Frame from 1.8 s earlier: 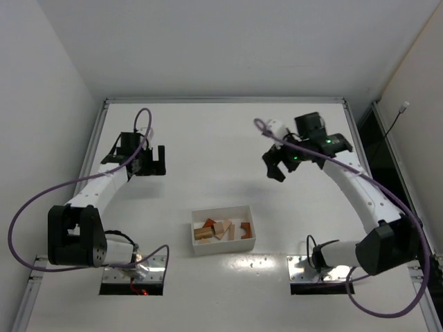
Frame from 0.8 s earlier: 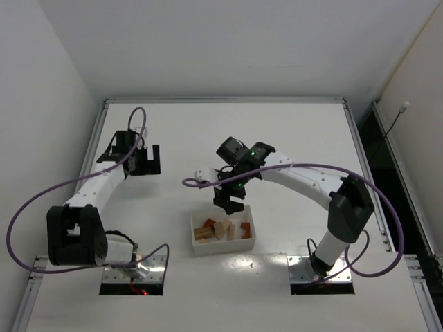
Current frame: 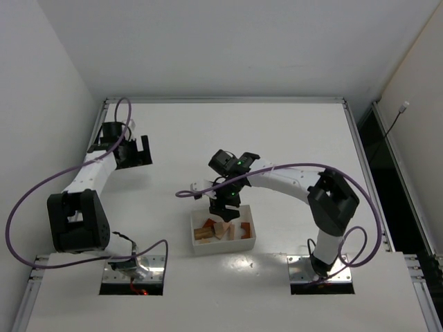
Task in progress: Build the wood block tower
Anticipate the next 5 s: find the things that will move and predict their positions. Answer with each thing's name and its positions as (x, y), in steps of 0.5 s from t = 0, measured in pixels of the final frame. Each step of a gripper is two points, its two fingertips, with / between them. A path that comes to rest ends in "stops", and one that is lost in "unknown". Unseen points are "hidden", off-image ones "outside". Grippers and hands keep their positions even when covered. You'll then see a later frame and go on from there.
white plastic bin: (223, 230) (223, 230) (224, 211) (229, 184) (235, 145) (228, 144) (224, 157) (221, 154) (224, 152) stops
red-brown triangle block: (210, 224) (210, 224) (215, 201) (219, 185) hidden hidden hidden (213, 207) stops
red-brown arch block: (246, 230) (246, 230) (247, 214) (250, 191) (255, 163) hidden hidden hidden hidden (236, 164) (210, 190)
brown striped wood block: (203, 233) (203, 233) (207, 208) (213, 177) (220, 142) hidden hidden hidden hidden hidden (221, 193)
long pale wood block: (224, 230) (224, 230) (228, 209) (230, 194) hidden hidden hidden hidden hidden hidden (204, 192)
long pale wood block: (232, 232) (232, 232) (234, 214) (236, 201) hidden hidden hidden hidden hidden hidden (210, 193)
small wood cube: (219, 228) (219, 228) (222, 208) (225, 194) hidden hidden hidden hidden hidden hidden hidden
small pale wood cube: (204, 241) (204, 241) (206, 217) (208, 199) hidden hidden hidden hidden hidden hidden (226, 205)
robot's right gripper: (225, 221)/(223, 207) (224, 216)/(223, 205) (226, 210)/(226, 210) (242, 162)/(242, 162) (242, 137)/(242, 137) (230, 139)/(230, 139) (224, 151)/(224, 151) (219, 144)/(219, 144) (222, 143)/(222, 143) stops

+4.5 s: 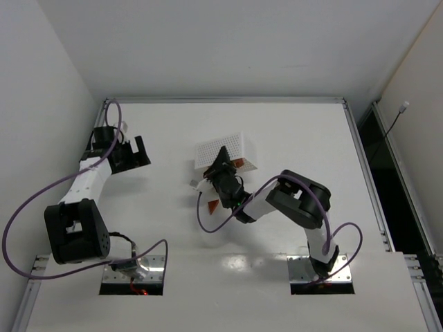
white plastic bin: (225, 154) (225, 151) (227, 146) (231, 142) (246, 139) (270, 132) (294, 124) (304, 125) (314, 128) (322, 129) (322, 129)
red-brown arch block: (237, 163) (210, 189) (199, 201) stops
robot's right gripper: (223, 147)/(223, 147) (224, 145)/(224, 145) (231, 136)/(231, 136) (232, 138)/(232, 138) (259, 111)/(259, 111) (272, 117)/(272, 117) (309, 126)/(309, 126) (318, 127)/(318, 127) (330, 130)/(331, 130) (327, 128)/(347, 126) (315, 132)/(336, 127)

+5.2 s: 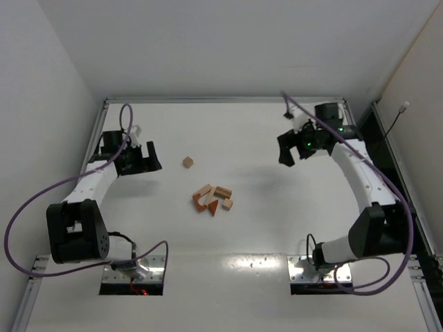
brown striped wood block: (223, 192) (223, 192) (223, 192) (223, 192) (223, 192) (229, 189) (232, 187) stops
robot's left gripper: (143, 170)/(163, 167) (181, 162)/(199, 174) (192, 172)/(209, 186) (194, 174)/(210, 189) (203, 180)/(218, 196) (213, 175)/(228, 191) (210, 176)/(225, 193) (197, 176)/(213, 192) (192, 175)/(209, 189) (194, 178)/(211, 193) (205, 183)/(220, 199)
robot's right gripper: (280, 160)/(297, 148) (267, 172)/(282, 156) (271, 170)/(287, 154) (274, 169)/(289, 153) (277, 170)/(293, 155) (281, 169)/(297, 154) (283, 172)/(299, 157) stops

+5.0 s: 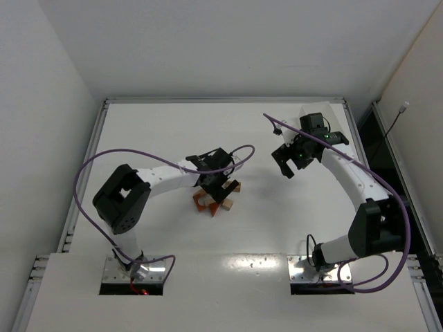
red-brown arch block: (199, 203) (199, 203) (199, 203) (199, 203) (198, 203) (198, 203) (199, 205) (193, 207) stops
long pale wood block: (202, 192) (202, 192) (202, 192) (204, 193) (205, 196) (205, 196) (206, 197) (203, 189) (216, 159) (225, 159) (223, 176)
long pale wood block: (210, 197) (210, 197) (210, 198) (210, 198) (210, 198) (210, 198) (211, 200) (208, 192) (223, 159) (231, 158) (229, 176)
robot's left gripper: (205, 183)/(220, 199) (205, 185)/(220, 201) (205, 188)/(219, 204) (202, 187)/(217, 203) (206, 191)/(221, 206) (207, 191)/(221, 207) (207, 194)/(215, 203) (204, 191)/(211, 197) (215, 154)/(224, 156) (226, 159)/(235, 159) (220, 179)/(229, 179)

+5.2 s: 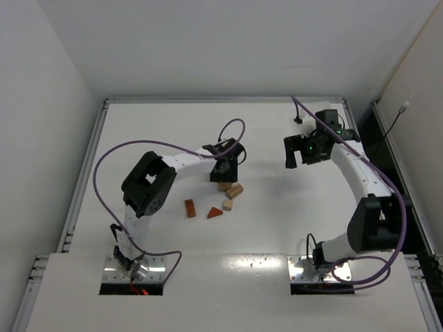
brown striped wood block: (235, 191) (245, 200) stops
long pale wood block: (222, 183) (232, 189) (233, 172) (228, 175) stops
long pale wood block: (228, 183) (238, 190) (239, 172) (235, 175) stops
robot's left gripper: (223, 182)/(232, 183) (231, 193)/(240, 195) (232, 169)/(241, 170) (228, 175)/(237, 175) (228, 176)/(239, 176) (224, 174)/(246, 177) (217, 132)/(242, 137) (159, 151)/(178, 143) (168, 156)/(185, 154) (180, 160)/(192, 162) (185, 158)/(197, 161)
robot's right gripper: (286, 166)/(307, 160) (291, 171)/(312, 166) (292, 171)/(314, 167) (291, 172)/(312, 168) (291, 172)/(312, 168) (291, 173)/(312, 169) (290, 181)/(309, 169) (267, 202)/(264, 179) (243, 189)/(242, 169) (251, 185)/(255, 165) (255, 181)/(261, 163)

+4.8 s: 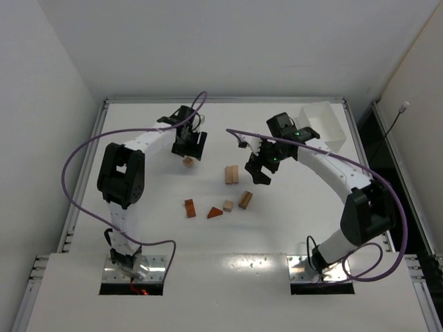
small wood cube: (188, 162) (187, 162) (188, 162) (202, 157) (217, 152) (225, 156) (229, 161) (230, 167) stops
robot's left gripper: (187, 157)/(200, 160) (185, 160)/(192, 161) (188, 160)/(191, 161) (200, 165)/(203, 167) (218, 148)/(221, 151) (227, 153)/(229, 156) (230, 158)/(231, 162) (231, 165)/(232, 168) stops
robot's right gripper: (254, 181)/(260, 163) (256, 181)/(263, 163) (257, 181)/(263, 163) (257, 181)/(264, 164) (260, 181)/(267, 163) (265, 181)/(273, 164) (268, 180)/(276, 164) (270, 179)/(279, 163) (272, 179)/(281, 163) stops

